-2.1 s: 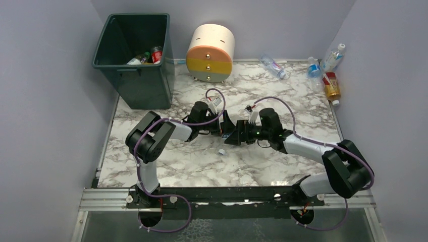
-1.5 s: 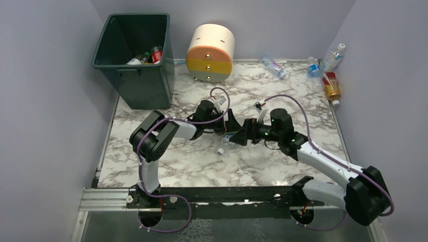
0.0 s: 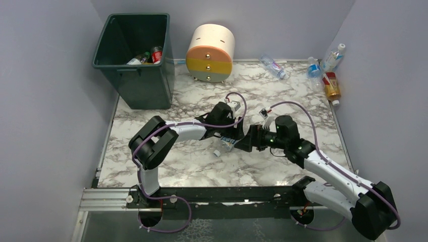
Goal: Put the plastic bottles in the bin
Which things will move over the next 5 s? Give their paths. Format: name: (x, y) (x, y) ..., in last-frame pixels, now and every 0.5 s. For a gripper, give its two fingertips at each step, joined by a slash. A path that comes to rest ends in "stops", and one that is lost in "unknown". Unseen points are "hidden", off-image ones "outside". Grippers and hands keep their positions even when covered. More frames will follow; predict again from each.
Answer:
right gripper: (234, 146)/(241, 138) (230, 143)/(236, 134) (228, 142)/(234, 133) stops

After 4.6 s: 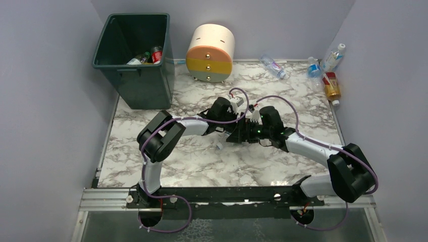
clear bottle with blue-green label: (230, 134) (230, 134) (230, 136) (231, 138) (231, 138) (230, 138) (230, 138) (232, 131) (236, 123) (230, 103) (212, 64)
left gripper: (240, 132)/(227, 129) (240, 132)/(227, 129) (241, 134)/(228, 131) (244, 138)/(228, 132) (245, 137)/(228, 132) (244, 134)/(227, 132) (244, 134)/(227, 132) (247, 128)/(230, 124) (250, 120)/(234, 115) (245, 98)/(229, 93) (227, 55)/(210, 50)
right gripper: (226, 141)/(232, 131) (226, 141)/(232, 131) (227, 140)/(233, 130) (228, 134)/(234, 125) (229, 131)/(235, 121) (227, 128)/(233, 118) (226, 127)/(232, 118) (232, 128)/(240, 120) (241, 130)/(250, 122) (245, 135)/(255, 128) (242, 147)/(253, 140)

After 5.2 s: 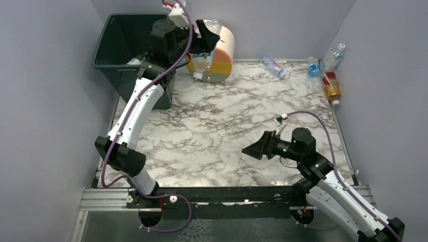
clear bottle with blue-green label: (205, 49) (161, 28) (142, 31) (137, 36) hidden hidden hidden (142, 61) stops
left gripper: (220, 38)/(203, 32) (172, 7)/(155, 7) (146, 8)/(130, 10) (138, 16)/(123, 19) (163, 30)/(148, 35) (192, 44)/(177, 51) (209, 63)/(195, 71) (211, 84)/(197, 91) (217, 98)/(203, 103) (225, 109)/(212, 112) (232, 117)/(219, 120)
right gripper: (241, 151)/(253, 145) (242, 152)/(253, 146) (242, 154)/(254, 148) (243, 155)/(254, 149) (241, 142)/(252, 136) (239, 127)/(250, 121) (245, 104)/(257, 97) (263, 76)/(273, 68) (271, 69)/(280, 61) stops

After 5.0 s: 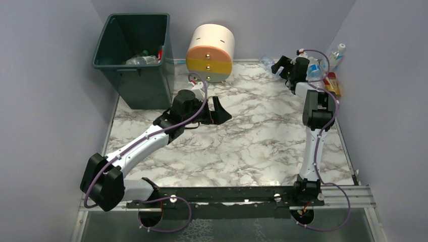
clear bottle with purple label: (272, 67) (270, 68) (263, 74) (257, 84) (261, 85) (256, 94) (248, 101) (237, 109) (234, 107) (230, 101) (210, 76)
left gripper: (232, 117)/(219, 120) (235, 120)/(221, 122) (235, 120)/(222, 122) (236, 122)/(223, 124) (237, 116)/(224, 120) (239, 108)/(226, 113) (236, 103)/(223, 108) (234, 101)/(222, 104) (233, 99)/(221, 102) (231, 93)/(219, 96) (209, 68)/(197, 71)
right gripper: (271, 69)/(279, 63) (268, 70)/(275, 65) (262, 79)/(269, 74) (259, 88)/(265, 84) (264, 94)/(271, 90) (261, 103)/(268, 100) (254, 110)/(261, 106) (242, 118)/(249, 114) (239, 116)/(246, 112) (240, 112)/(248, 108) (243, 111)/(253, 107)

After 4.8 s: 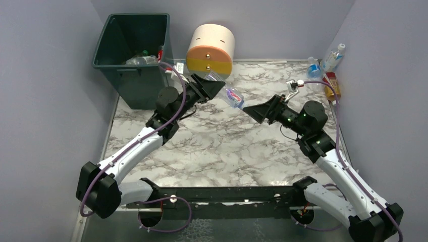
clear bottle with purple label: (225, 91) (177, 44) (135, 32) (139, 53) (142, 59) stops
left gripper: (225, 83)/(213, 86) (175, 36)/(163, 41) (131, 23)/(119, 30) (127, 24)/(116, 38) (162, 46)/(149, 56) (197, 69)/(183, 75) (200, 81)/(186, 87) (203, 88)/(189, 93) (204, 92)/(190, 96) stops
right gripper: (242, 110)/(253, 106) (243, 114)/(255, 110) (242, 118)/(254, 113) (241, 119)/(252, 114) (249, 98)/(260, 92) (264, 76)/(275, 69) (300, 74)/(311, 69) (307, 90)/(318, 85) (313, 97)/(325, 92) (317, 97)/(329, 92) (320, 99)/(332, 94)

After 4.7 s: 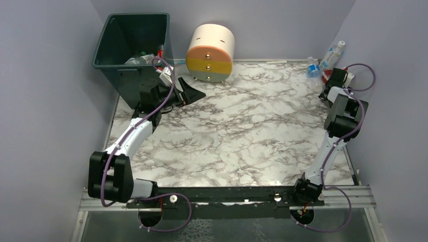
right gripper: (319, 97)/(331, 92) (321, 101)/(333, 95) (321, 101)/(333, 96) (321, 97)/(333, 94) (321, 93)/(333, 90) (319, 98)/(331, 94) (317, 97)/(329, 94) (311, 89)/(323, 85) (311, 77)/(321, 72) (309, 75)/(320, 71) (305, 78)/(316, 73)

